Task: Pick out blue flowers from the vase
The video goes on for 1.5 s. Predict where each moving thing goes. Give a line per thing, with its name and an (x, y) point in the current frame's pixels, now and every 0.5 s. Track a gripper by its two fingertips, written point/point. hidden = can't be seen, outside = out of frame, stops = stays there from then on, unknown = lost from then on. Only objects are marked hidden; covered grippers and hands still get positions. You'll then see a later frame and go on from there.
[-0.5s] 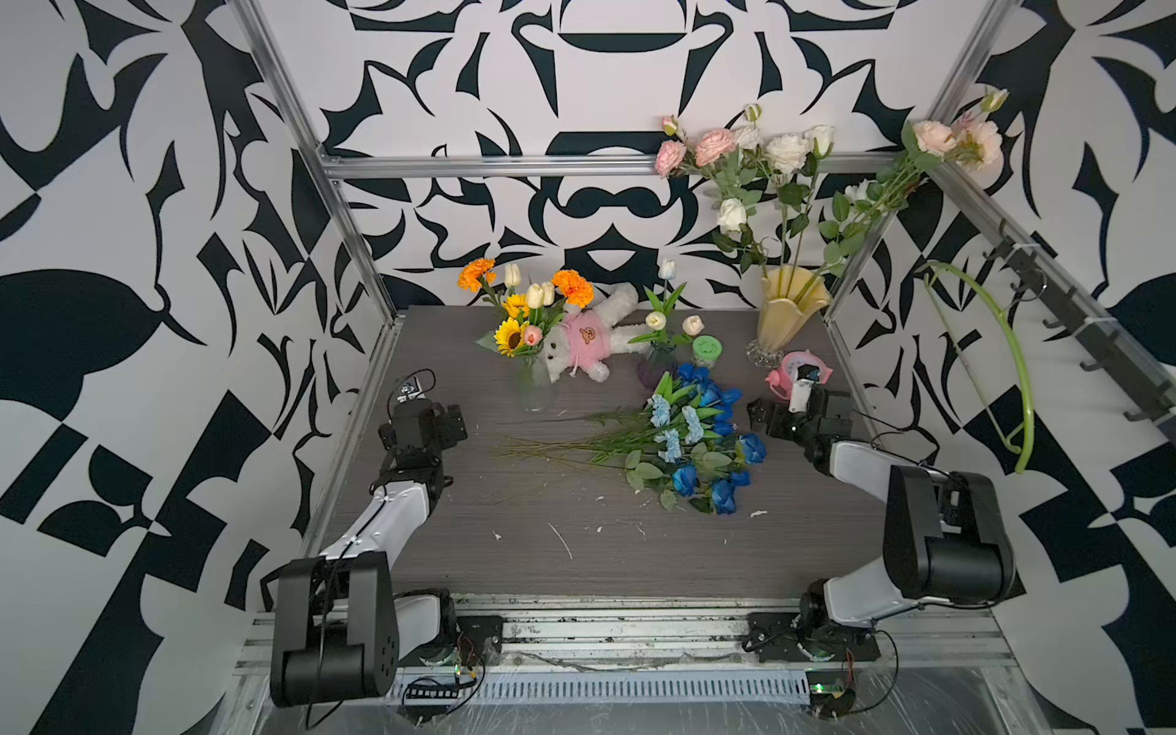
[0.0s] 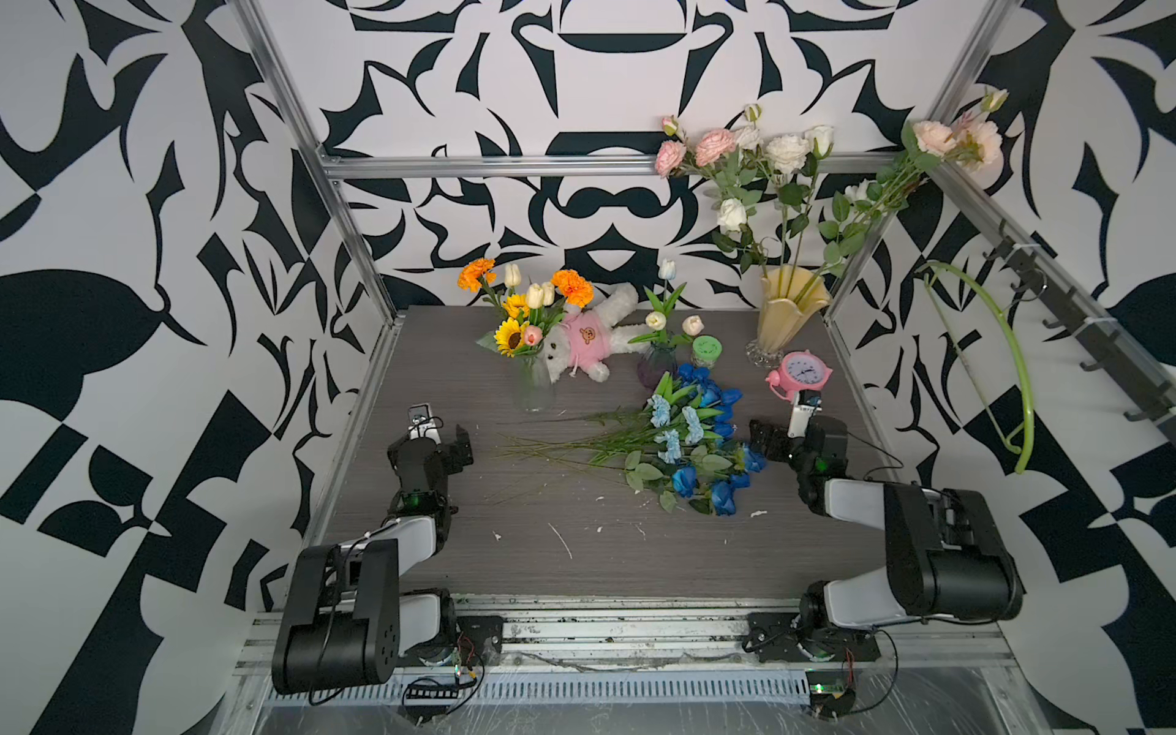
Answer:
robot's left gripper: (410, 436)/(457, 427) (417, 426)/(464, 420) (432, 425)/(476, 420) (428, 415)/(472, 408)
robot's right gripper: (753, 425)/(794, 432) (729, 430)/(771, 427) stops

